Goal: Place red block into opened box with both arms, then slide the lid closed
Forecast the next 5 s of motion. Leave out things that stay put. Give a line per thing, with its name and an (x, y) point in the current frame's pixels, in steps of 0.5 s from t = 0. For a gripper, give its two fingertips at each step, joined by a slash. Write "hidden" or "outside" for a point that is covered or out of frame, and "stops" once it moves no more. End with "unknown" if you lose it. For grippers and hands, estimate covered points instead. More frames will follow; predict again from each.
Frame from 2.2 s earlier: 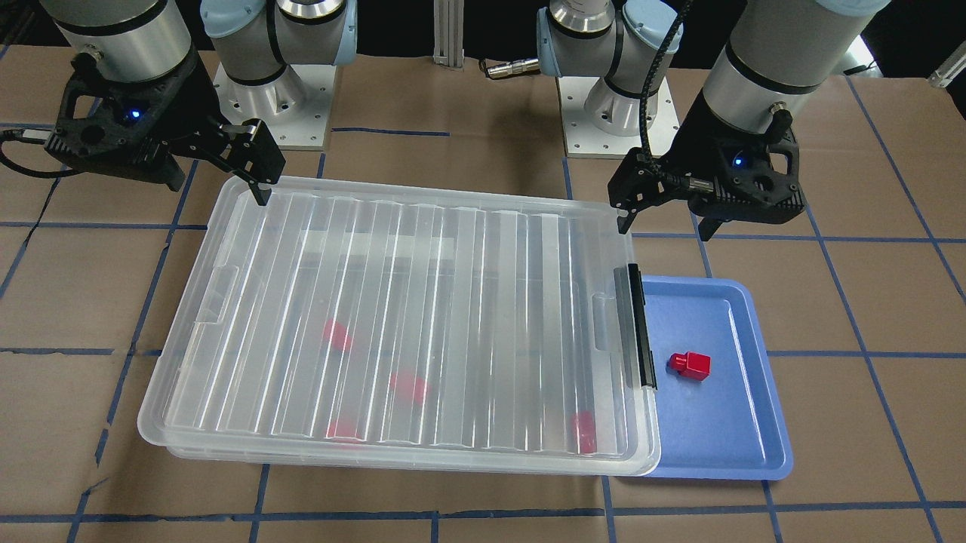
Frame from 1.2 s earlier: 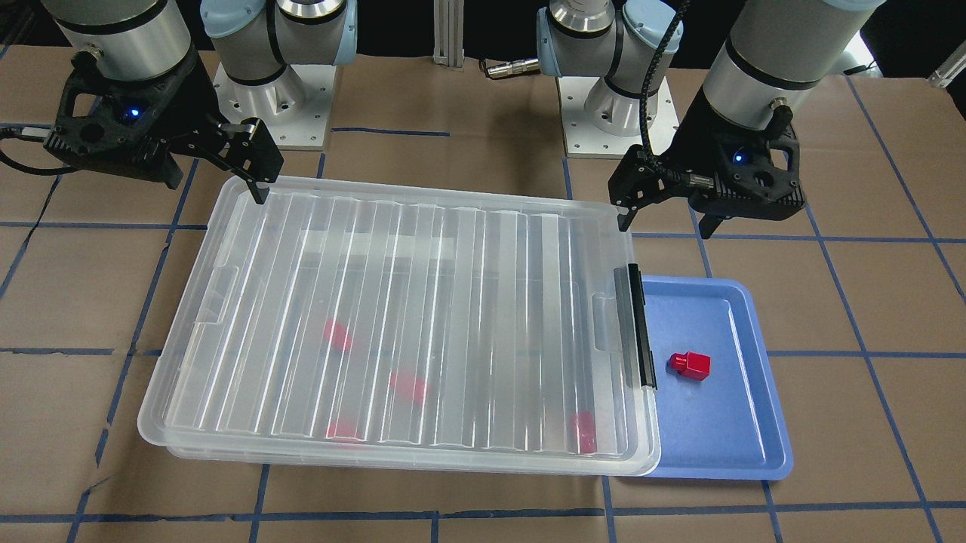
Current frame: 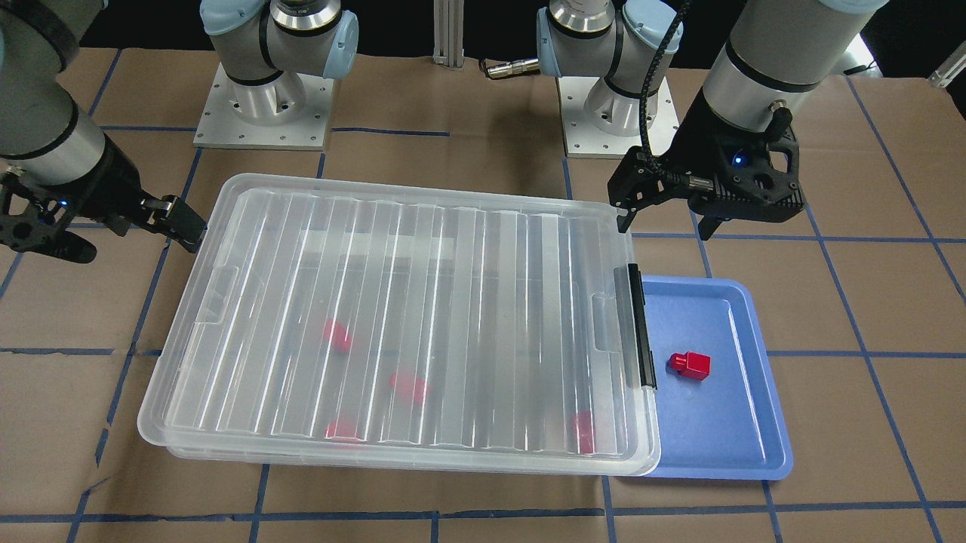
clear plastic lid: (411, 320) (411, 320) (411, 320) (382, 318) (353, 316) (324, 314) (292, 311) (260, 309) (249, 308) stops
robot's left gripper: (697, 234)/(623, 227) (696, 236)/(623, 229) (697, 236)/(623, 229) (697, 236)/(623, 229) (700, 237)/(626, 229) (715, 253)/(639, 228) (716, 277)/(649, 234) (753, 302)/(695, 249) (789, 328)/(740, 270) (762, 353)/(732, 294) (743, 370)/(729, 313)
robot's right gripper: (187, 242)/(120, 226) (212, 253)/(150, 238) (212, 269)/(151, 256) (188, 275)/(120, 267) (155, 273)/(85, 263) (115, 267)/(45, 257) (81, 259)/(10, 249) (57, 253)/outside (41, 249)/outside (60, 249)/outside (157, 225)/(76, 211)

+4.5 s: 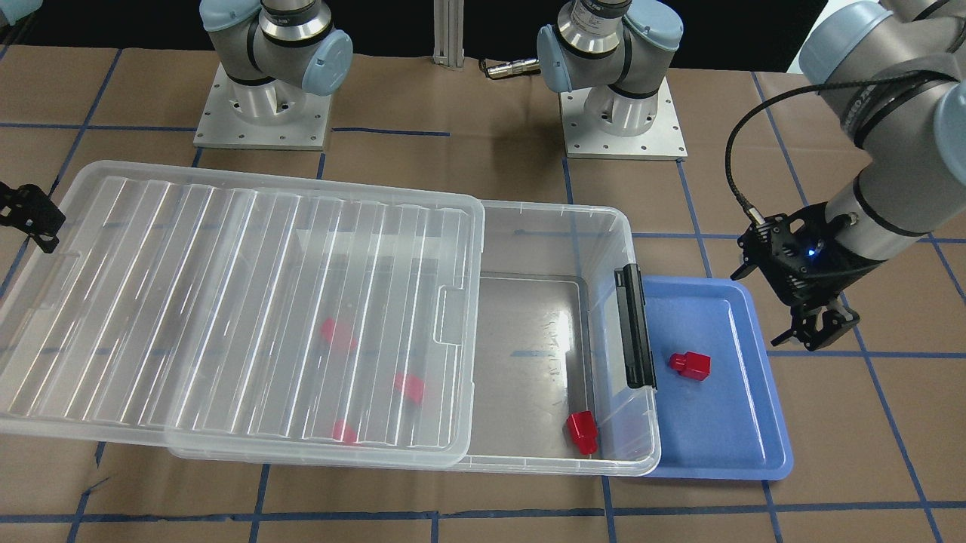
red block: (690, 365) (690, 365) (690, 365) (690, 365) (690, 365) (693, 363) (685, 330) (670, 282) (595, 312) (543, 339) (539, 354)
robot's left gripper: (762, 353)/(732, 294) (743, 370)/(729, 313) (727, 385)/(720, 330) (703, 391)/(697, 341) (695, 384)/(693, 352) (698, 379)/(697, 360) (707, 351)/(705, 330) (680, 302)/(679, 280) (591, 325)/(590, 302) (552, 356)/(551, 335) (548, 367)/(547, 347)
robot's right gripper: (60, 249)/outside (157, 225)/(76, 211) (257, 176)/(176, 165) (268, 172)/(187, 161) (268, 177)/(187, 167) (266, 188)/(184, 179) stops

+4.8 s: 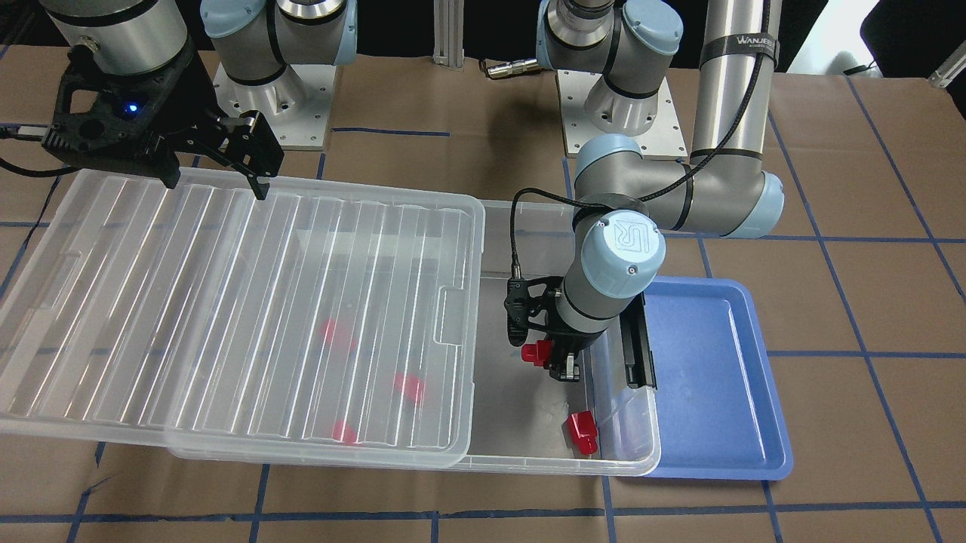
robot's left gripper: (549, 365)/(548, 345) (546, 370)/(545, 349) (551, 380)/(547, 339) (571, 344)/(564, 285) (611, 310)/(582, 248) (668, 279)/(602, 237) (689, 268)/(610, 248) (717, 252)/(638, 242) (723, 248)/(643, 236) stops
robot's right gripper: (260, 193)/(178, 182) (261, 193)/(178, 182) (259, 193)/(177, 182) (259, 193)/(177, 182) (236, 198)/(152, 188) (100, 223)/(18, 211) (1, 230)/outside outside outside (24, 244)/outside (47, 246)/outside

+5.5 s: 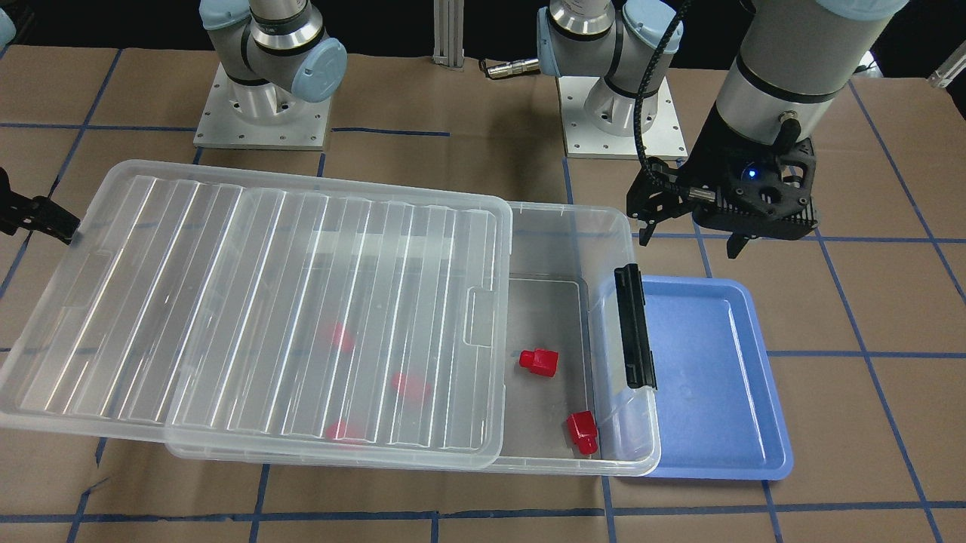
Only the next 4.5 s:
clear plastic lid: (281, 308) (309, 311) (337, 315) (365, 318) (385, 320) (404, 321) stops
robot's right gripper: (83, 242)/(24, 230) (109, 244)/(48, 234) (134, 250)/(74, 240) (156, 254)/(96, 245) (172, 256)/(113, 249) (192, 256)/(133, 252) (174, 256)/(108, 252) (212, 215)/(137, 207) (267, 185)/(187, 173) (268, 180)/(187, 167)

